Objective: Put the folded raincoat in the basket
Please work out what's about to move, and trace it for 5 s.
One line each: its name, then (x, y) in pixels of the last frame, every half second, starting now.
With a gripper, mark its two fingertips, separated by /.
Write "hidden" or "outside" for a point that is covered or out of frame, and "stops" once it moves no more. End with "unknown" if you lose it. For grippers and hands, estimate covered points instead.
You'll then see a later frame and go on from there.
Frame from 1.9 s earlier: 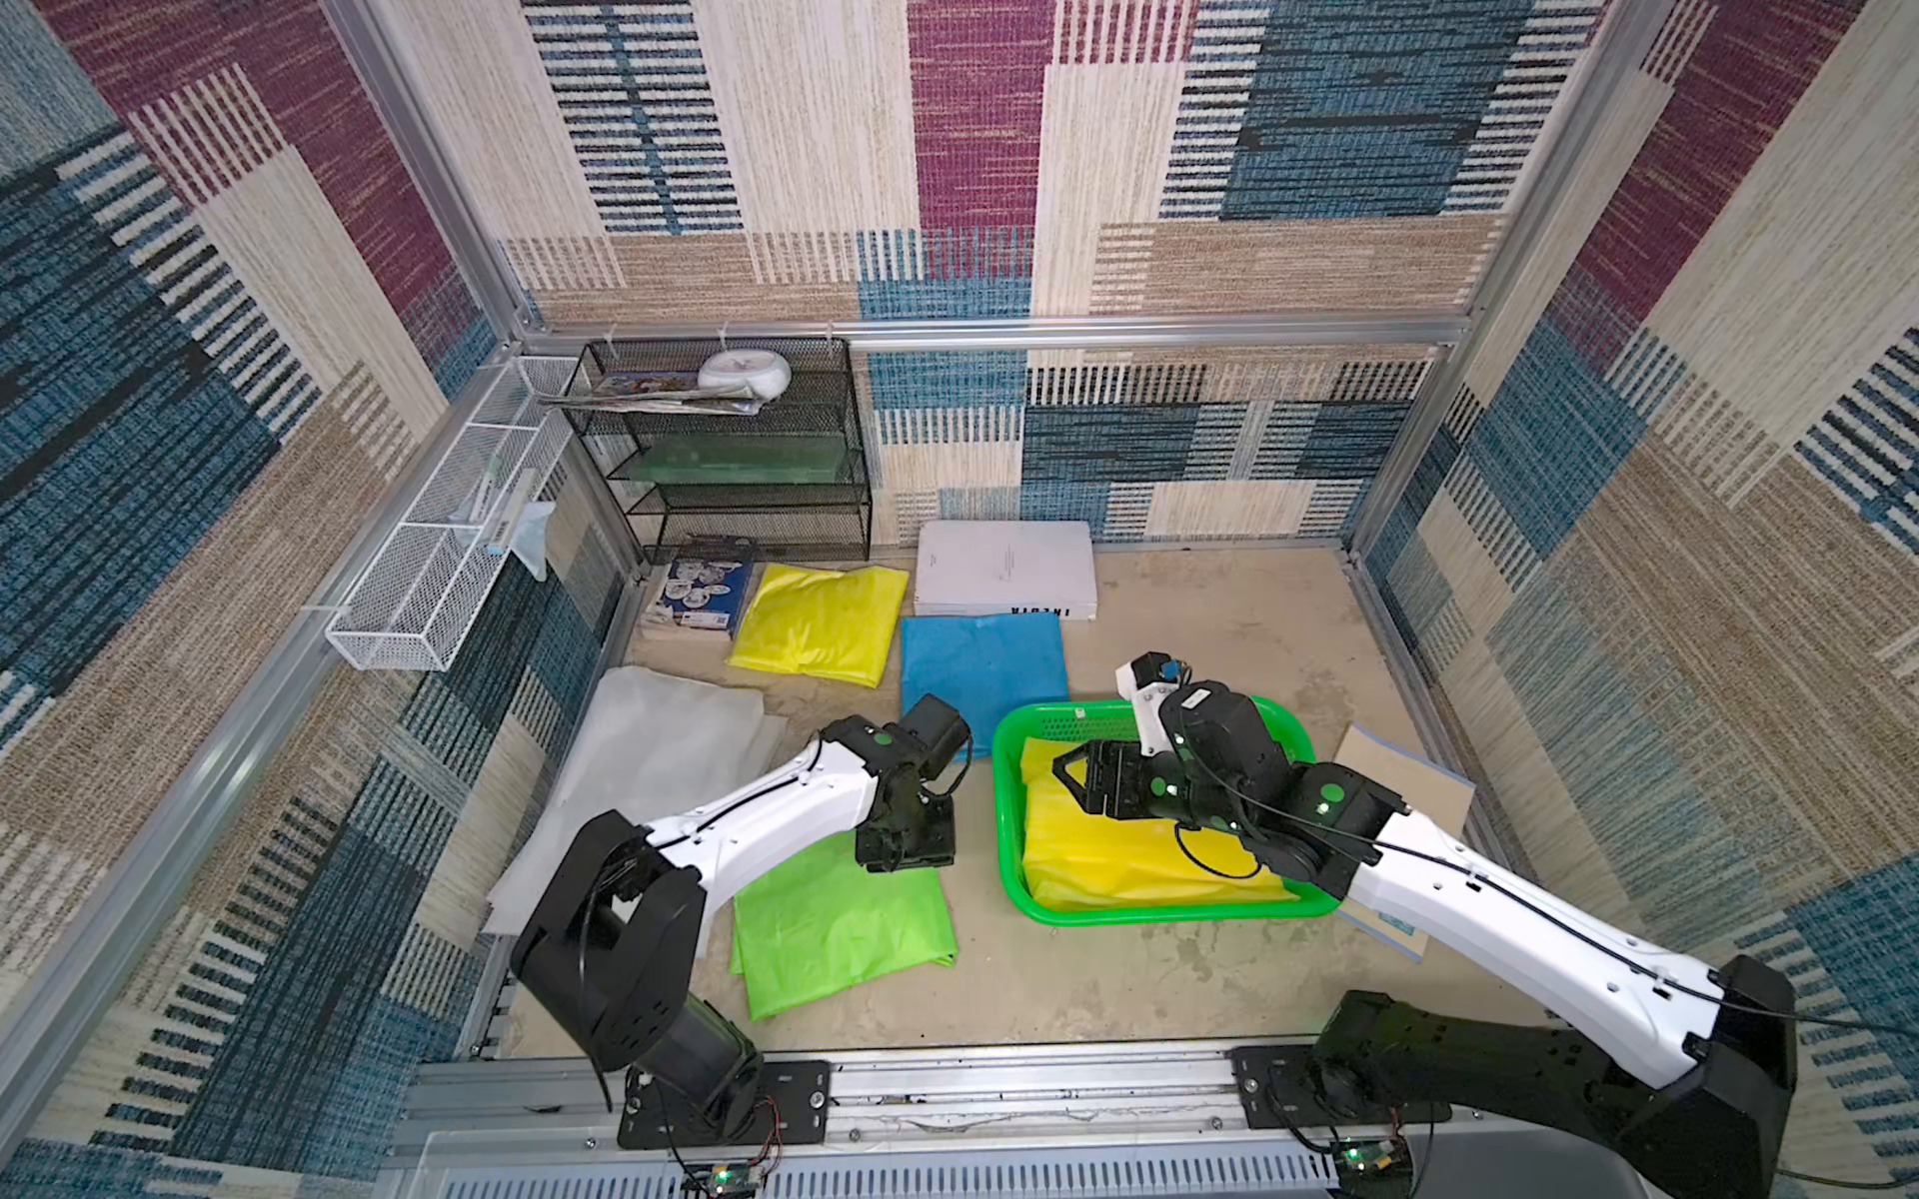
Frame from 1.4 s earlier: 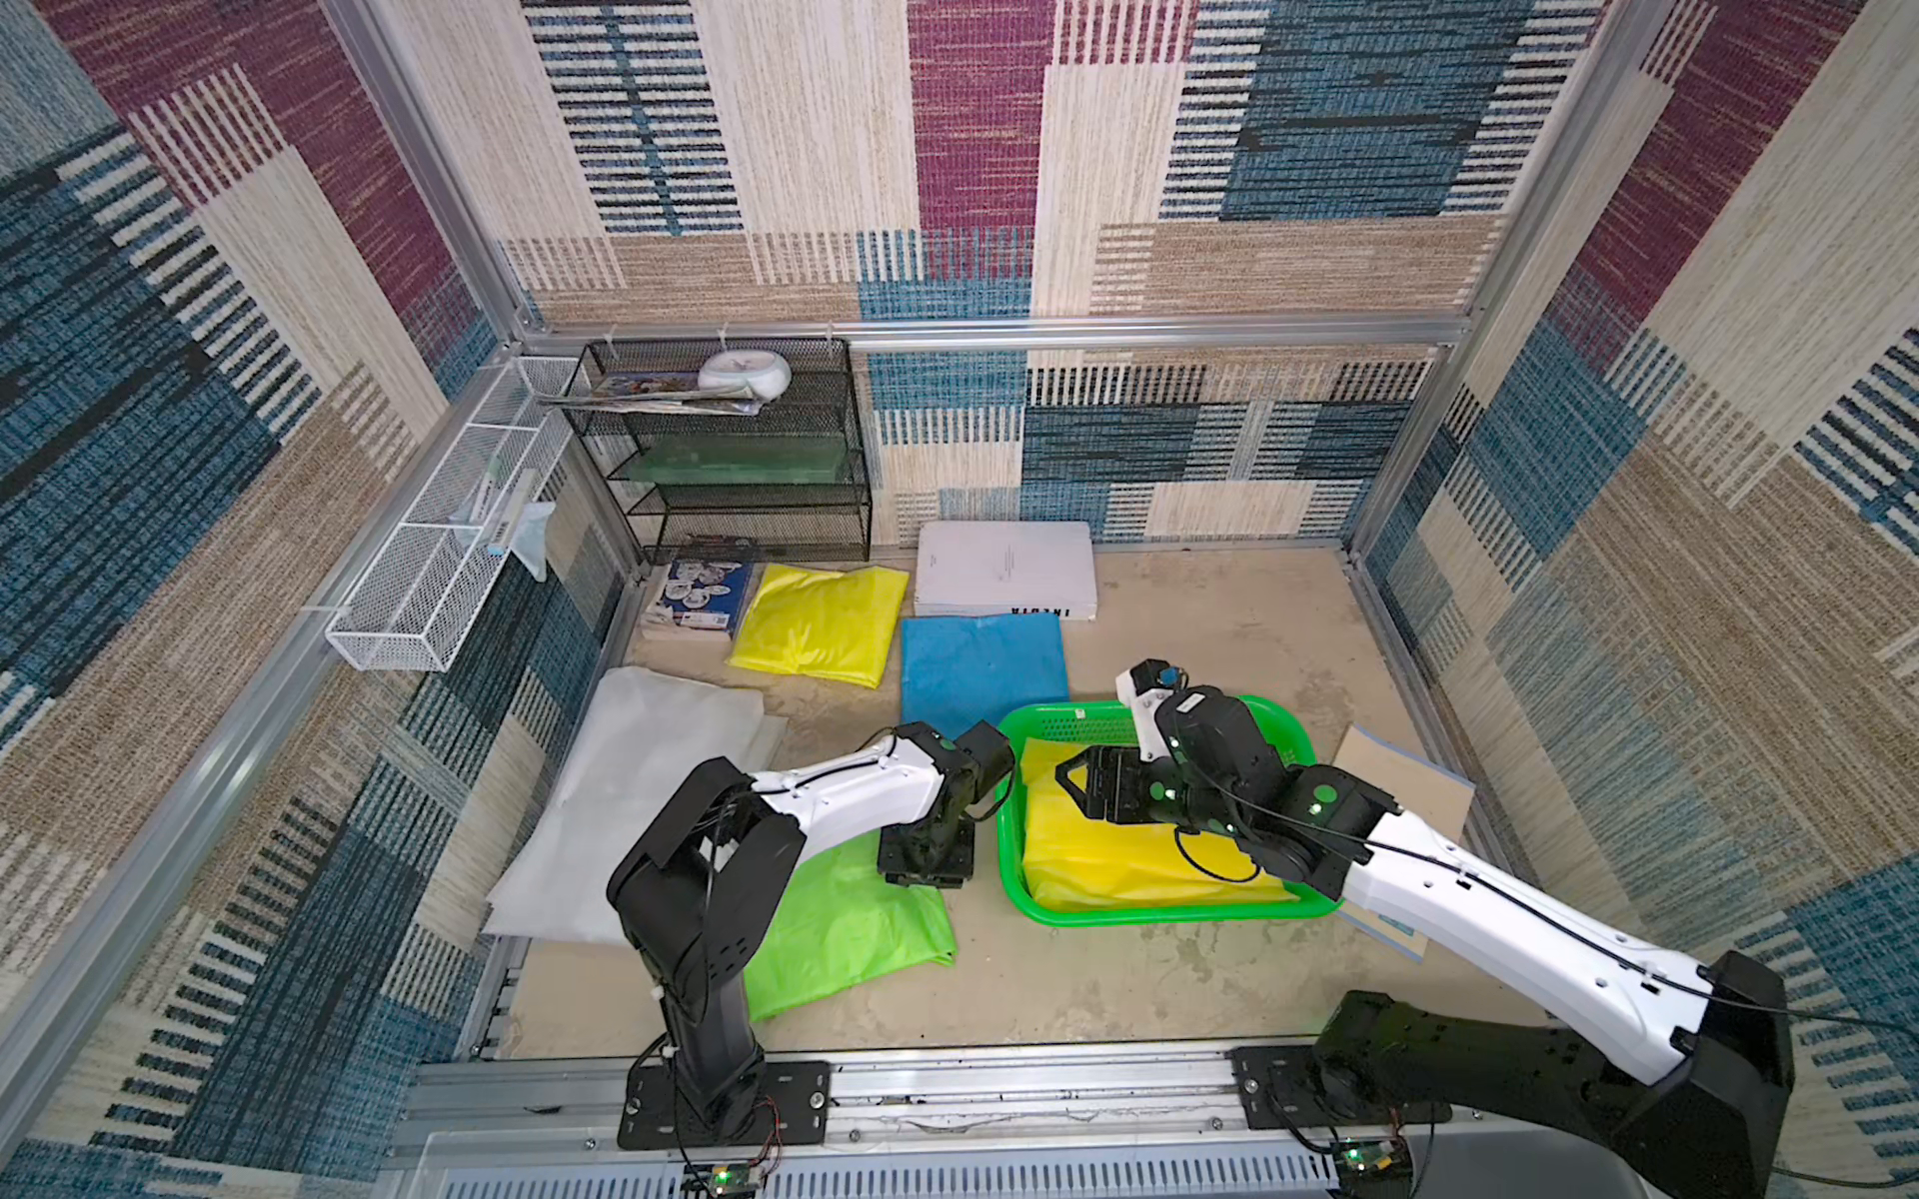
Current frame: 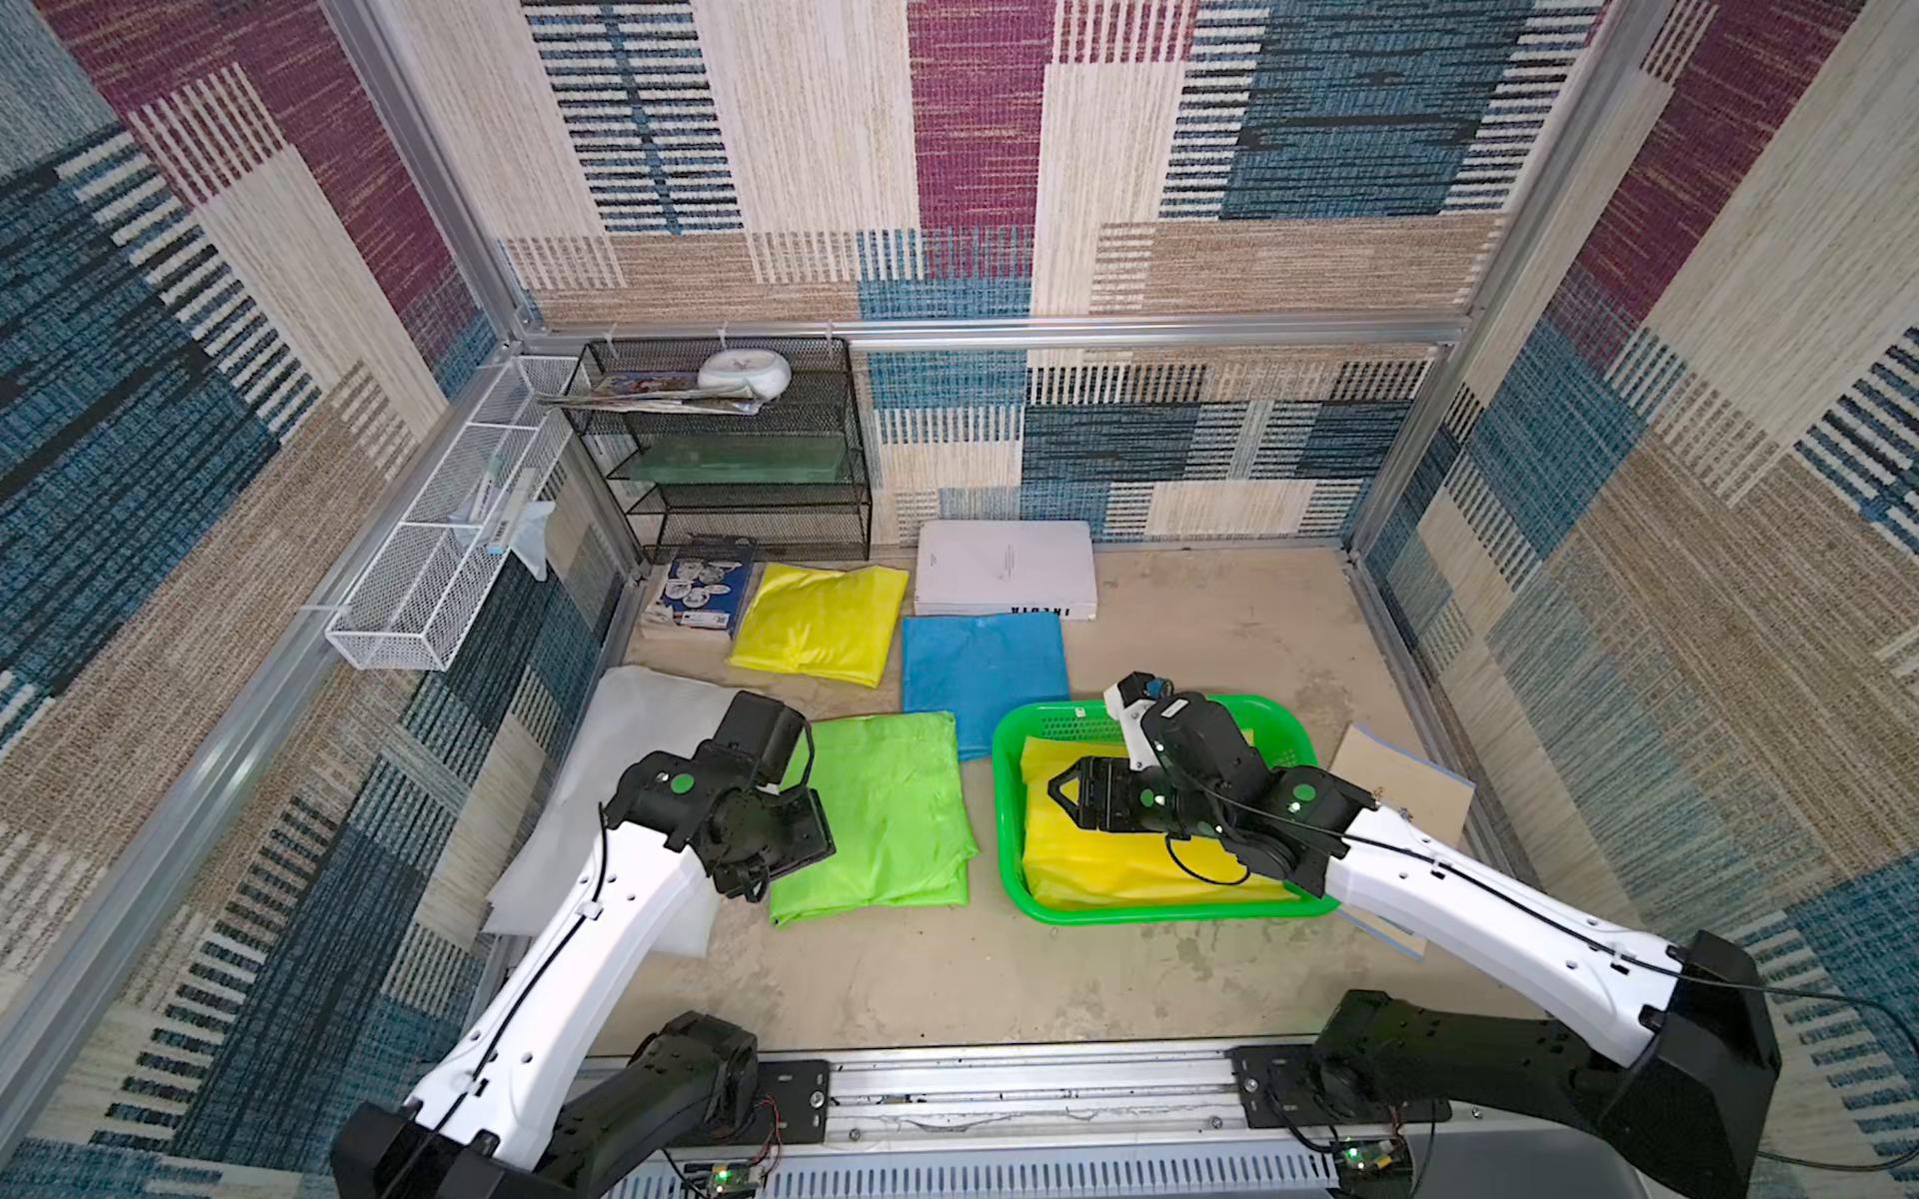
lime green folded raincoat: (873, 812) (873, 812) (873, 812) (873, 812) (873, 812) (871, 812) (877, 818) (900, 836) (915, 846) (903, 823) (914, 729)
green plastic basket: (1166, 809) (1166, 809) (1204, 807) (1220, 806) stops
yellow folded raincoat: (1151, 821) (1151, 821) (1185, 819) (1196, 818) stops
robot's left gripper: (772, 868)/(825, 844) (850, 814)/(877, 801) (819, 821)/(852, 804) (815, 819)/(849, 801) (818, 822)/(852, 804) (819, 828)/(853, 810) (815, 829)/(849, 811) (797, 865)/(836, 844) (817, 886)/(837, 874) (815, 845)/(817, 843) (815, 754)/(817, 752)
robot's right gripper: (1051, 787)/(1098, 789) (958, 779)/(995, 779) (945, 808)/(982, 807) (914, 773)/(964, 771) (931, 794)/(977, 793) (931, 792)/(965, 794) (943, 793)/(948, 793) (980, 811)/(983, 811) (978, 809)/(980, 808) (969, 796)/(972, 795) (979, 698)/(982, 698)

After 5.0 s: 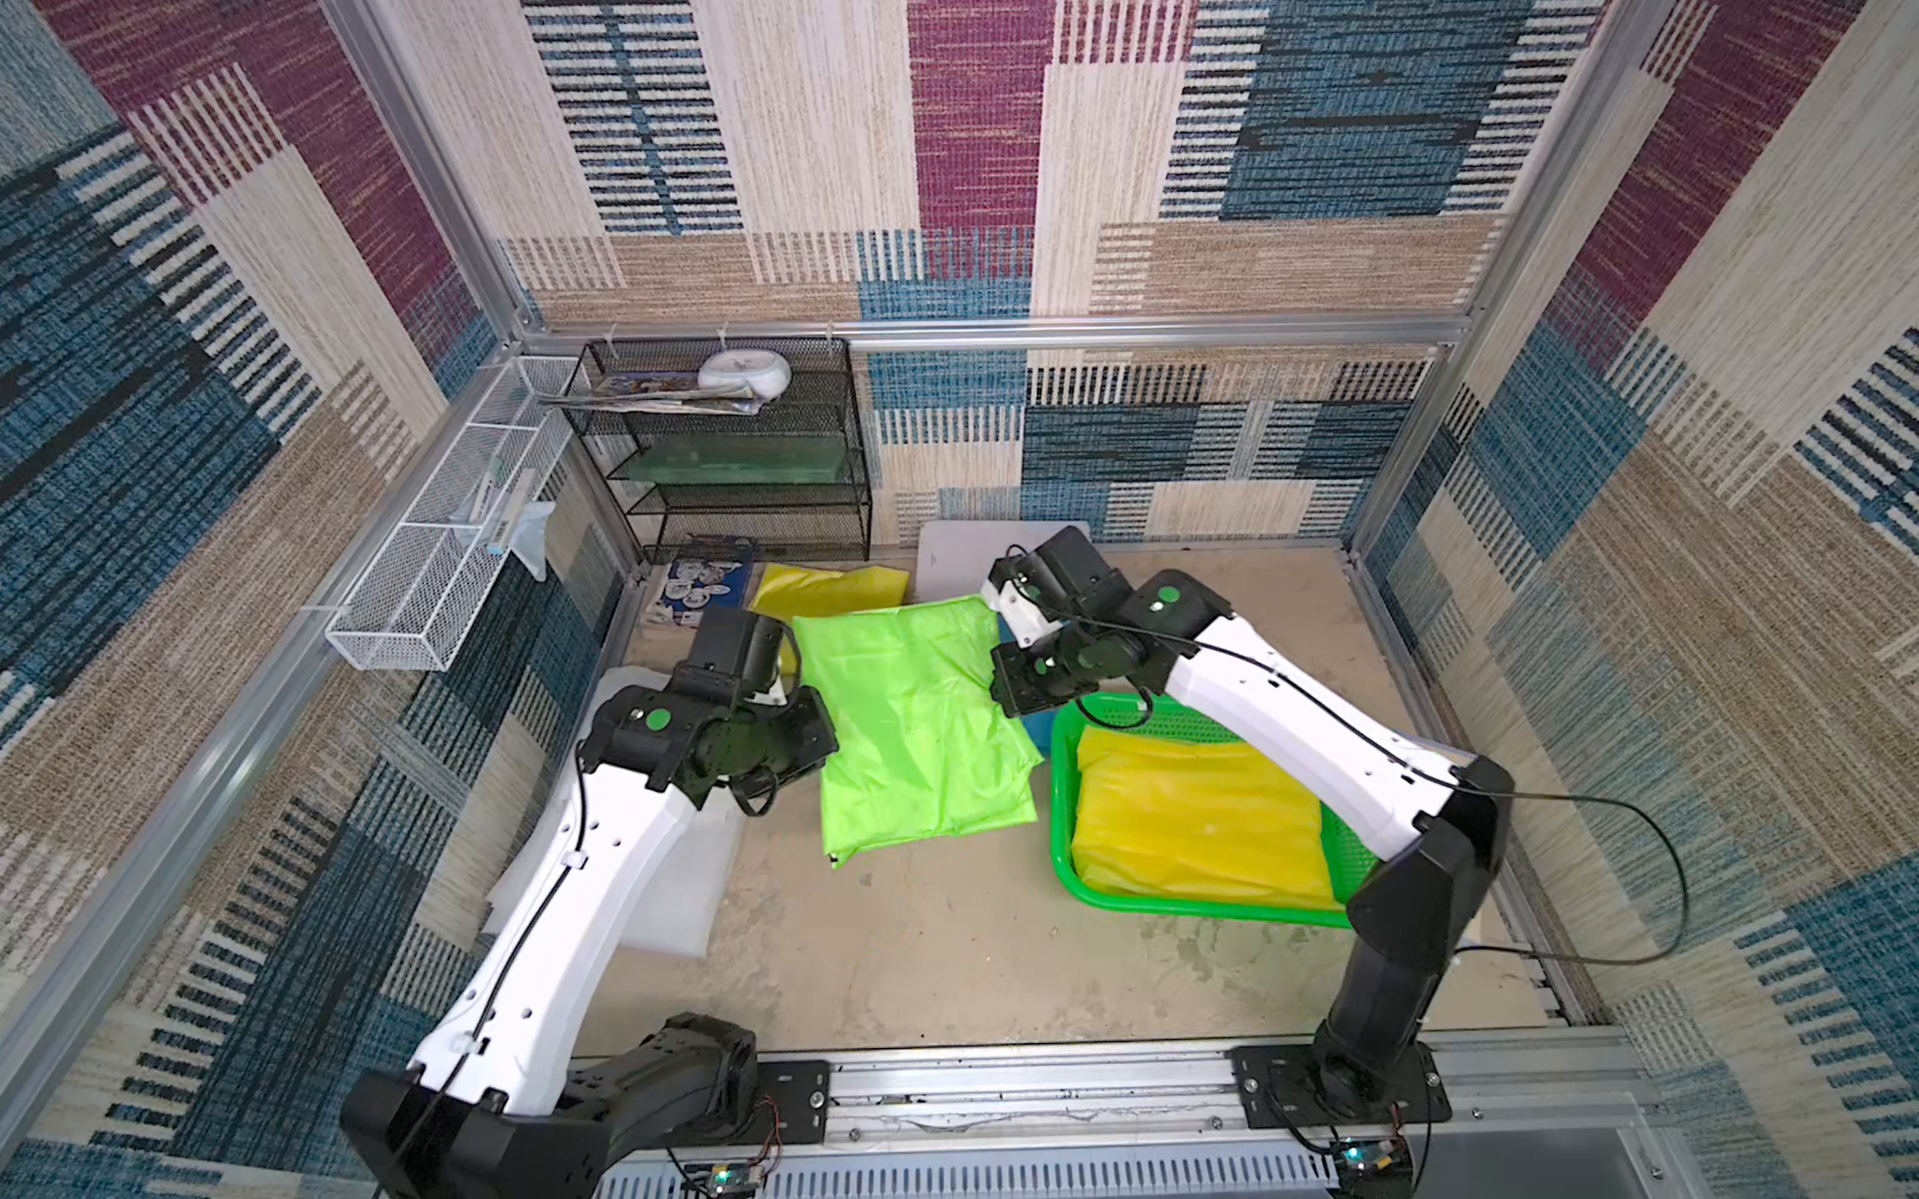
lime green folded raincoat: (915, 722) (1144, 762) (1178, 797) (1065, 825) (1069, 835) (1069, 846) (1078, 828) (1075, 839) (1071, 849) stops
green plastic basket: (1226, 809) (1226, 809) (1224, 817) (1103, 842) (1073, 848) stops
yellow folded raincoat: (1202, 818) (1202, 818) (1200, 826) (1089, 851) (1061, 857) stops
robot's left gripper: (827, 748)/(829, 747) (1075, 745)/(1078, 745) (1106, 817)/(1108, 817) (941, 841)/(944, 841) (988, 833)/(990, 832) (976, 861)/(978, 861) (991, 821)/(994, 821) (984, 840)/(987, 840) (974, 861)/(977, 861) (963, 855)/(975, 854) (1004, 801)/(1005, 801)
robot's right gripper: (996, 693)/(998, 693) (1258, 744)/(1261, 745) (1256, 778)/(1259, 778) (1119, 805)/(1122, 806) (1143, 803)/(1147, 803) (1152, 844)/(1155, 844) (1148, 786)/(1151, 786) (1156, 828)/(1159, 828) (1154, 849)/(1157, 849) (1142, 847)/(1169, 846) (1134, 792)/(1139, 792)

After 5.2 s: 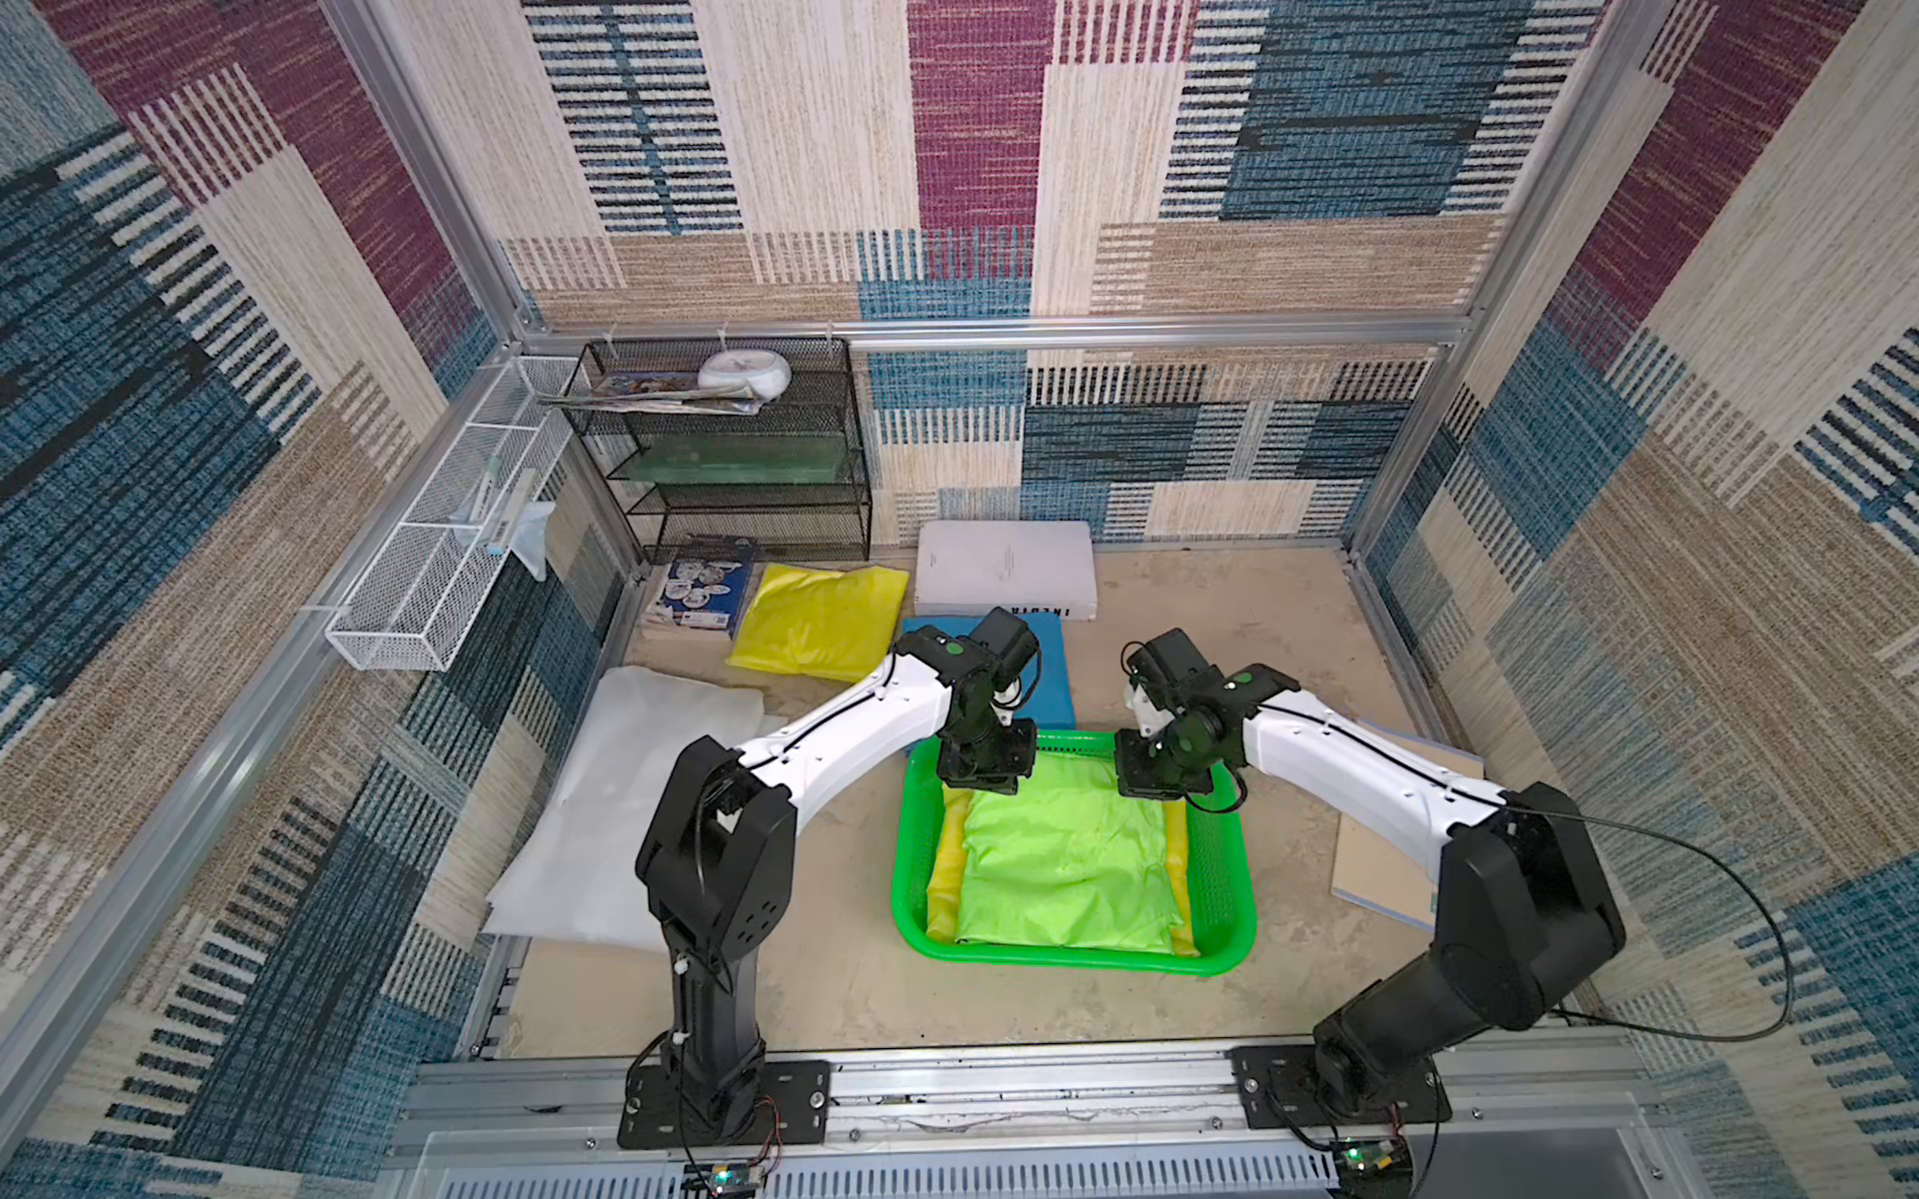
lime green folded raincoat: (1064, 854) (1064, 854) (1064, 854) (1064, 854) (1064, 854) (1064, 854) (1110, 849) (1192, 851) stops
blue folded raincoat: (987, 680) (987, 680) (987, 680) (987, 680) (987, 680) (987, 680) (987, 680) (986, 682) (984, 686) (985, 697) (977, 727)
green plastic basket: (1073, 848) (1073, 848) (1073, 848) (1073, 848) (1073, 848) (1073, 848) (1121, 846) (1205, 845) stops
yellow folded raincoat: (1061, 857) (1061, 857) (1061, 857) (1061, 857) (1061, 857) (1061, 857) (1105, 852) (1186, 854) stops
robot's left gripper: (1013, 791)/(1016, 791) (984, 796)/(986, 796) (1000, 866)/(1002, 866) (982, 903)/(984, 903) (988, 910)/(991, 910) (878, 811)/(915, 802) (932, 860)/(960, 854) (946, 799)/(979, 792) (907, 710)/(933, 701) (901, 722)/(923, 716) (914, 774)/(917, 774)
robot's right gripper: (1125, 788)/(1128, 789) (1129, 784)/(1132, 785) (1115, 849)/(1119, 849) (1141, 884)/(1145, 885) (1129, 905)/(1132, 905) (1079, 814)/(1116, 816) (1083, 801)/(1125, 801) (1068, 748)/(1112, 747) (1059, 751)/(1101, 749) (1064, 767)/(1107, 765) (1066, 768)/(1108, 766)

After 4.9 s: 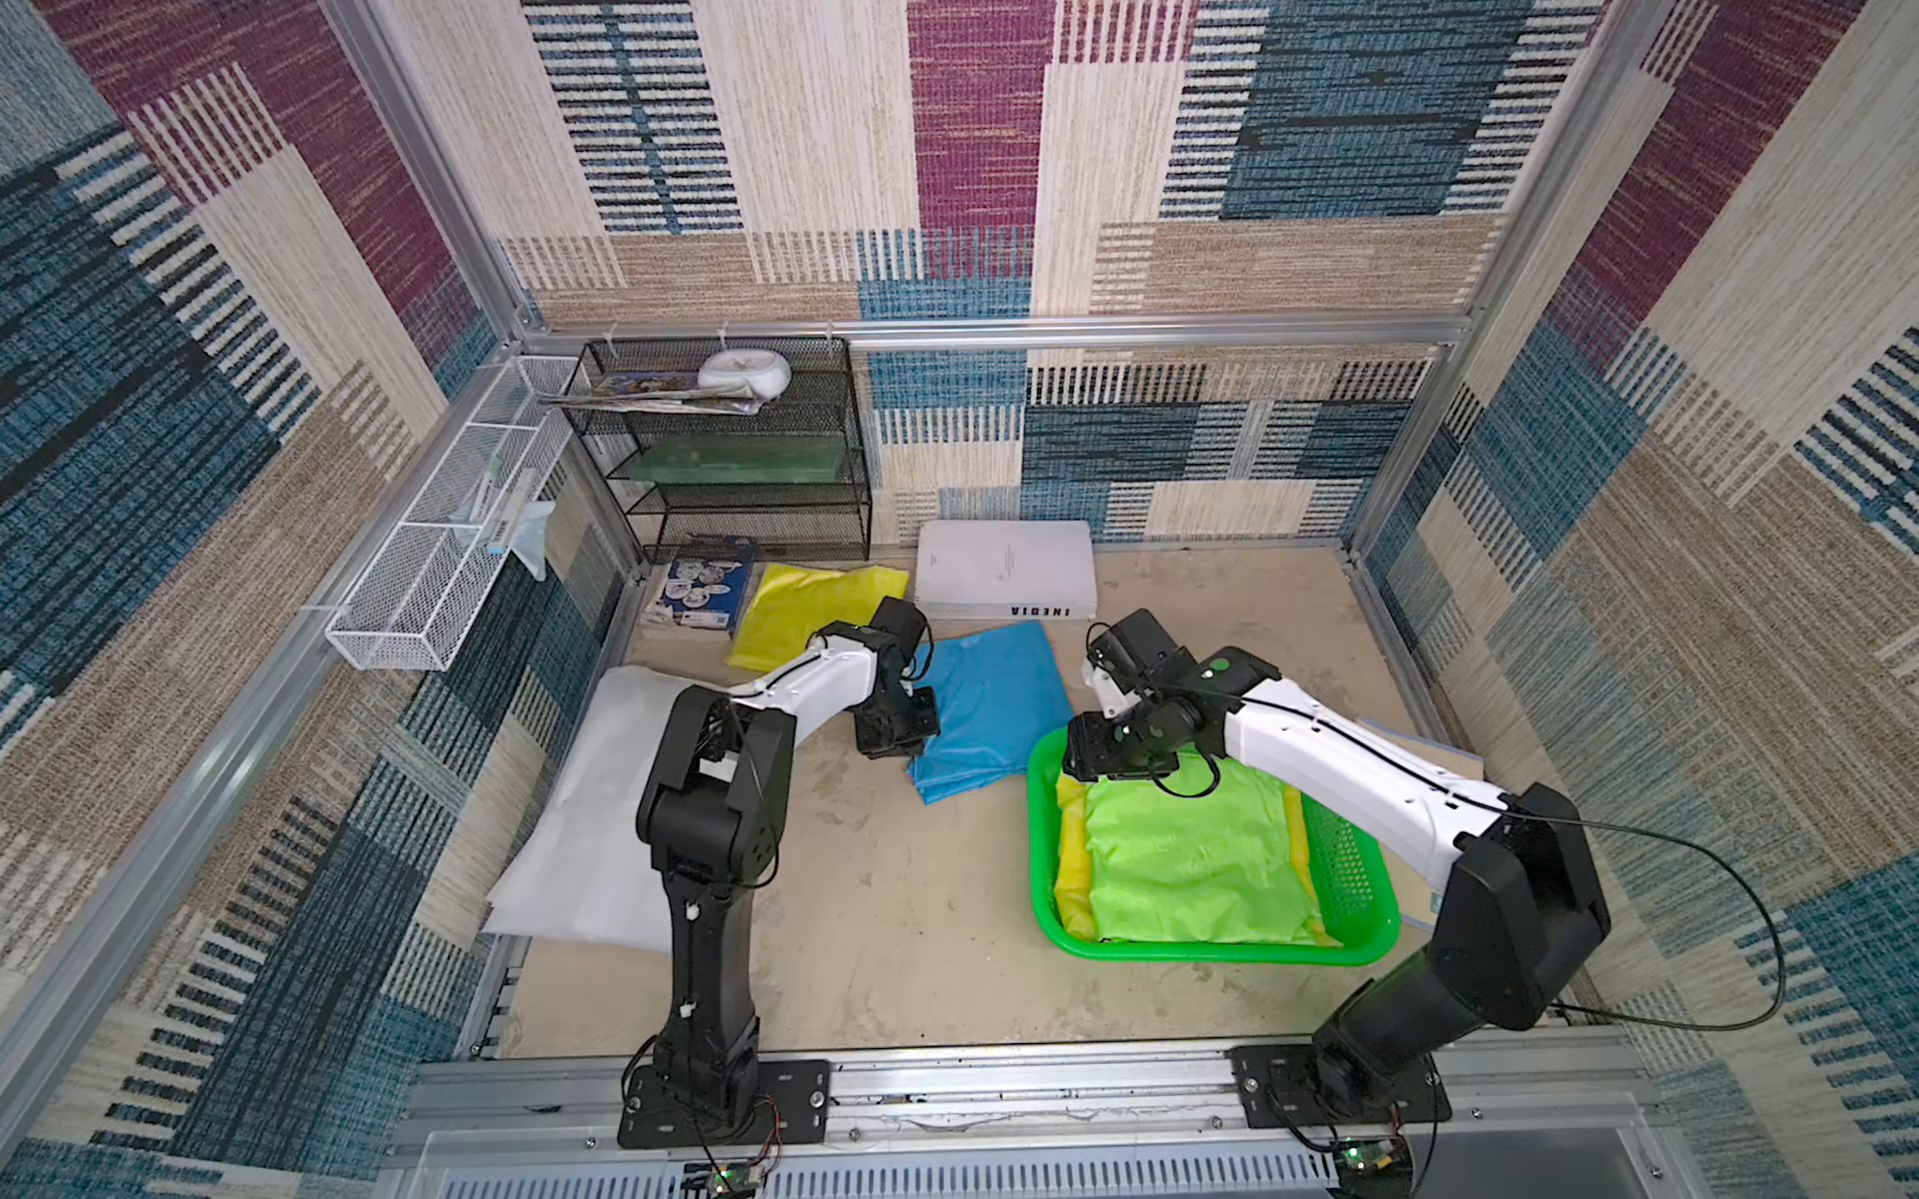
blue folded raincoat: (987, 707) (939, 803) (939, 803) (939, 803) (939, 806) (893, 845) (903, 857) (903, 855) (887, 848) (864, 839) (862, 837)
robot's left gripper: (918, 753)/(921, 752) (914, 853)/(938, 846) (884, 803)/(907, 795) (863, 808)/(885, 800) (846, 804)/(867, 797) (811, 884)/(813, 882) (838, 810)/(864, 791) (923, 778)/(943, 777) (863, 757)/(880, 752) (808, 820)/(828, 810) (830, 900)/(848, 888)
robot's right gripper: (1066, 768)/(1108, 766) (1063, 764)/(1105, 763) (1059, 773)/(1102, 771) (1050, 781)/(1095, 779) (1019, 786)/(1063, 783) (1018, 792)/(1062, 788) (1011, 792)/(1055, 787) (1016, 791)/(1061, 786) (1024, 798)/(1070, 793) (982, 810)/(1029, 806) (916, 837)/(967, 834)

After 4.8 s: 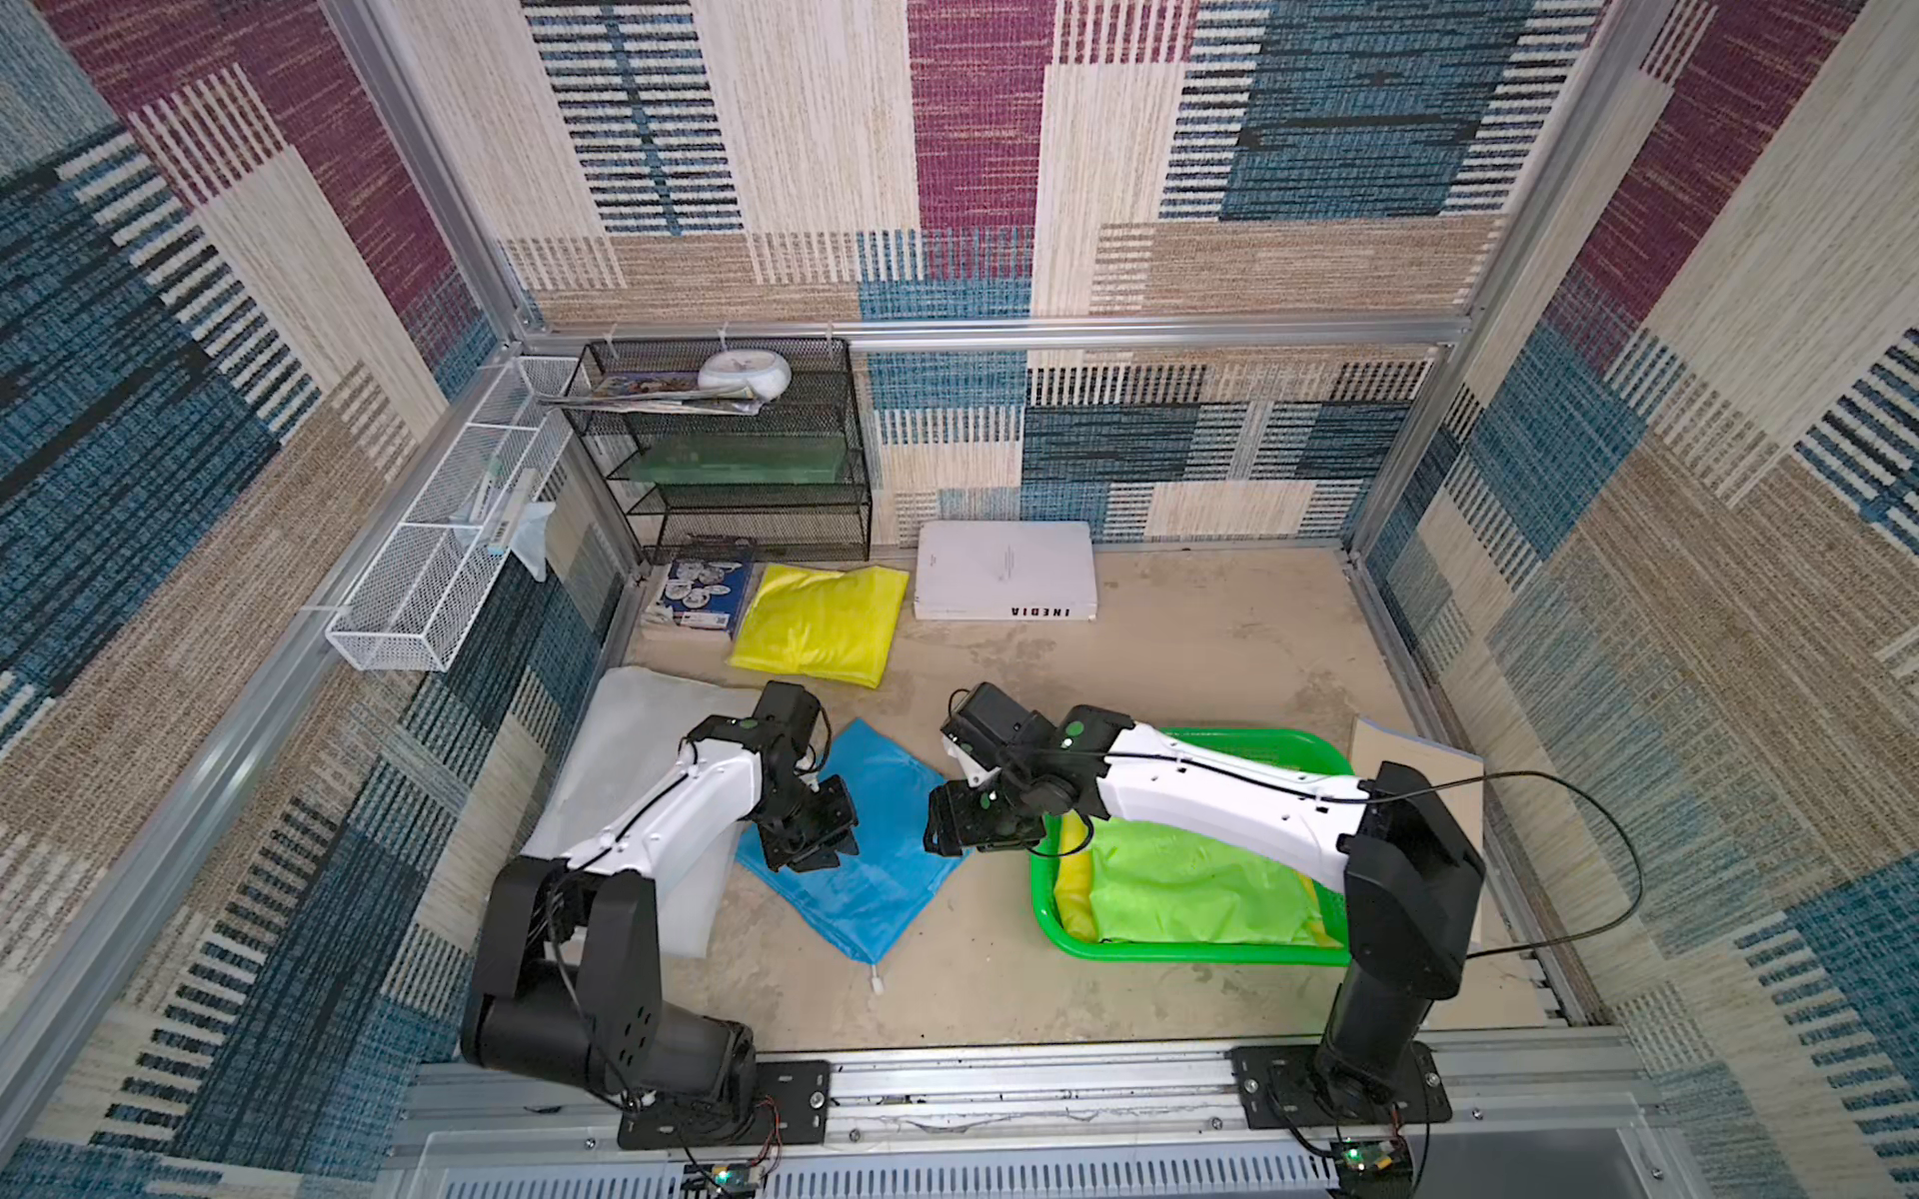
blue folded raincoat: (864, 839) (860, 834) (858, 827) (859, 820) (860, 812) (877, 813) (893, 815) stops
robot's left gripper: (838, 861)/(856, 851) (834, 907)/(851, 896) (871, 914)/(891, 903) (851, 860)/(868, 852) (831, 857)/(848, 848) (804, 841)/(826, 830) (800, 848)/(825, 833) (807, 842)/(829, 828) (803, 804)/(825, 791) (810, 814)/(826, 805) (799, 819)/(819, 808)
robot's right gripper: (929, 842)/(977, 838) (903, 838)/(952, 836) (886, 764)/(931, 762) (921, 775)/(966, 767) (920, 797)/(948, 794) (944, 784)/(946, 784) (973, 786)/(977, 785) stops

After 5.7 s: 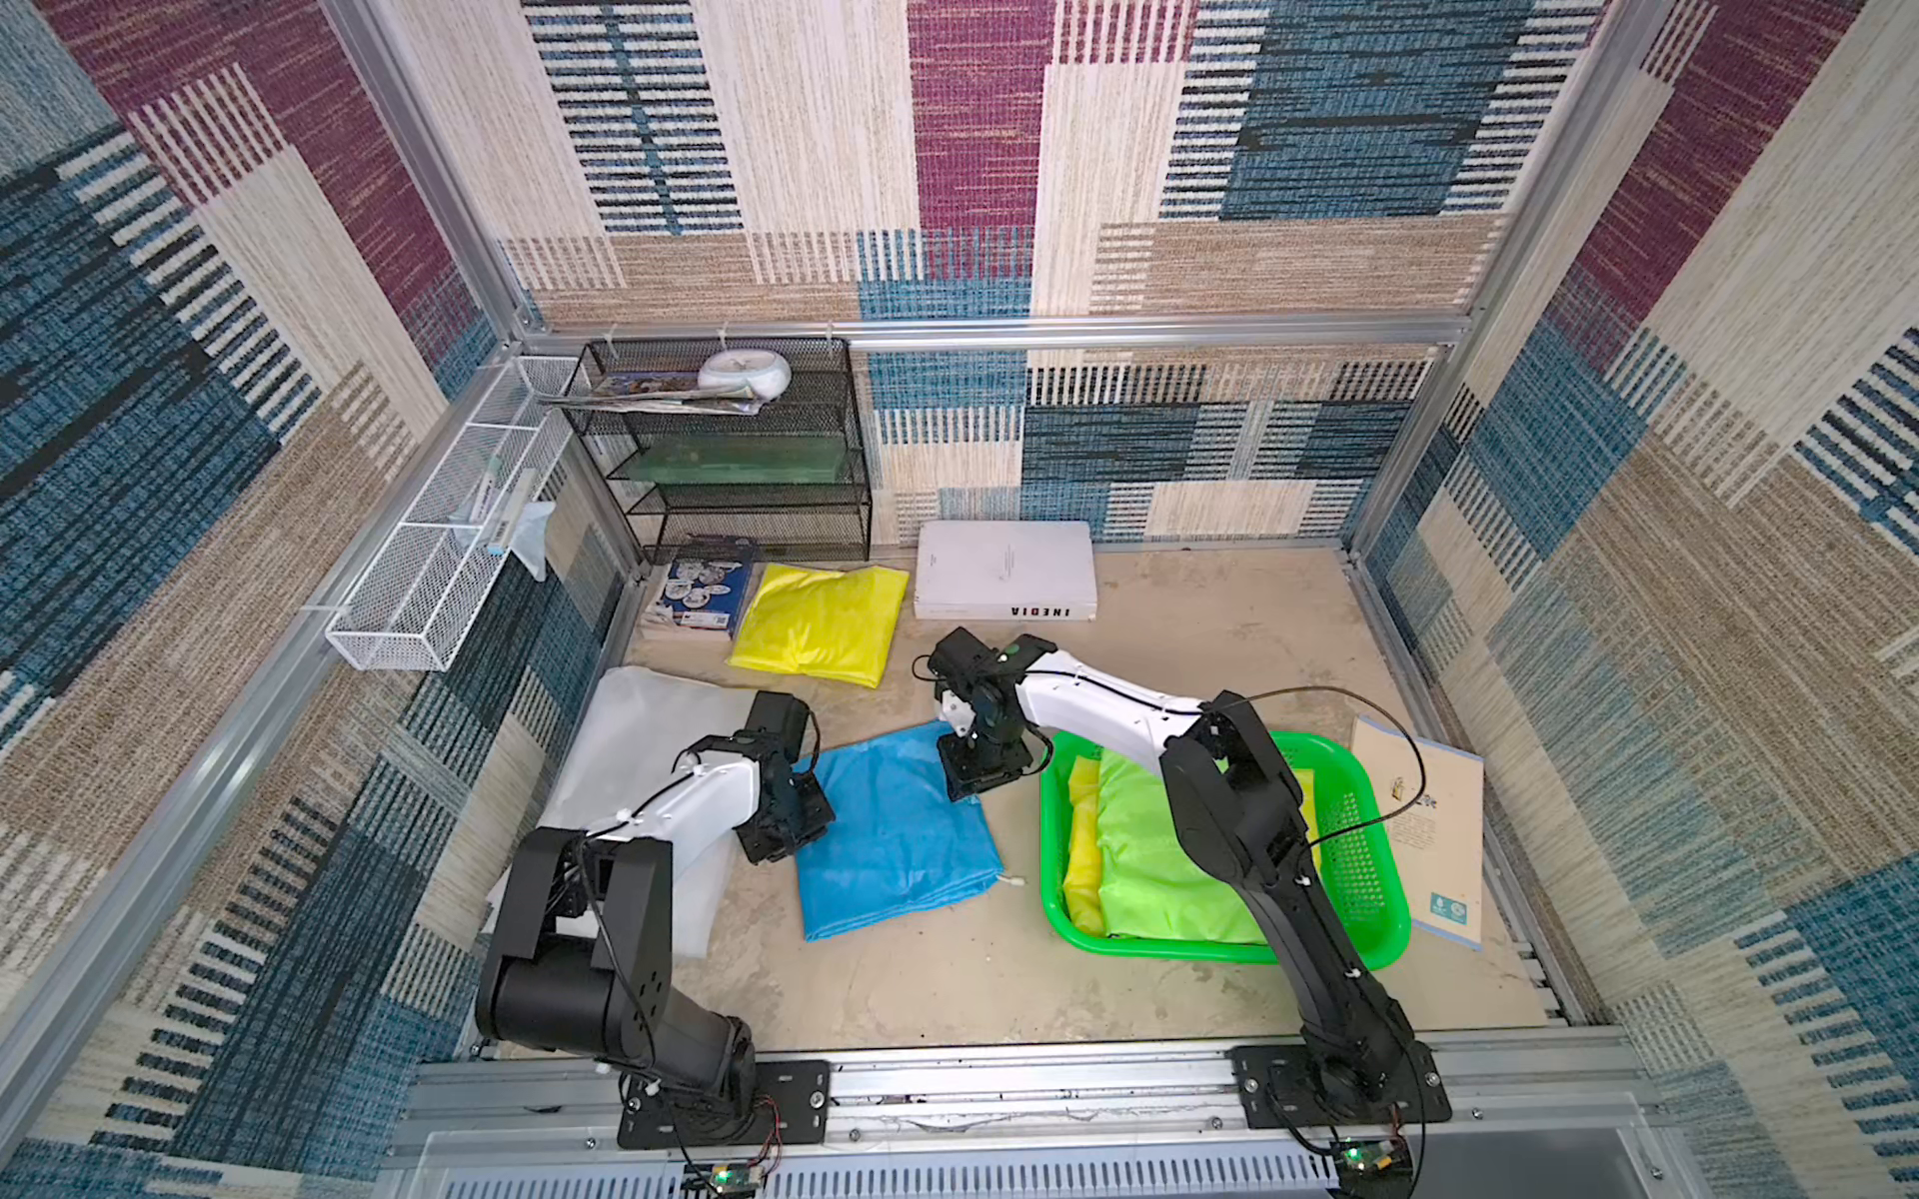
lime green folded raincoat: (1205, 851) (1205, 851) (1205, 851) (1205, 851) (1205, 851) (1205, 851) (1205, 851) (1121, 839) (1092, 834) (1078, 831) (1064, 828)
blue folded raincoat: (893, 827) (893, 832) (901, 833) (899, 830) (936, 803) (1043, 748) (1161, 790) (1073, 792) (1054, 799) (1056, 808) (1058, 817)
green plastic basket: (1223, 845) (1223, 845) (1223, 845) (1223, 845) (1223, 845) (1223, 845) (1223, 845) (1129, 833) (1097, 828) (1082, 825) (1067, 822)
yellow folded raincoat: (1199, 854) (1199, 854) (1199, 854) (1199, 854) (1199, 854) (1199, 854) (1199, 854) (1113, 842) (1083, 837) (1069, 834) (1055, 831)
robot's left gripper: (795, 845)/(813, 835) (792, 850)/(816, 836) (787, 882)/(821, 860) (830, 873)/(833, 870) (792, 826)/(794, 823) (917, 763)/(920, 761) (1092, 823)/(1095, 822) (1001, 828)/(1004, 828) (948, 792)/(951, 791) (974, 823)/(977, 822) (970, 843)/(973, 843)
robot's right gripper: (953, 798)/(979, 790) (958, 800)/(961, 799) (970, 796)/(972, 796) (970, 798)/(972, 797) (941, 765)/(943, 764) (1063, 694)/(1066, 694) (1220, 756)/(1223, 756) (1156, 770)/(1159, 771) (1081, 728)/(1083, 728) (1149, 797)/(1152, 797) (1145, 815)/(1148, 815)

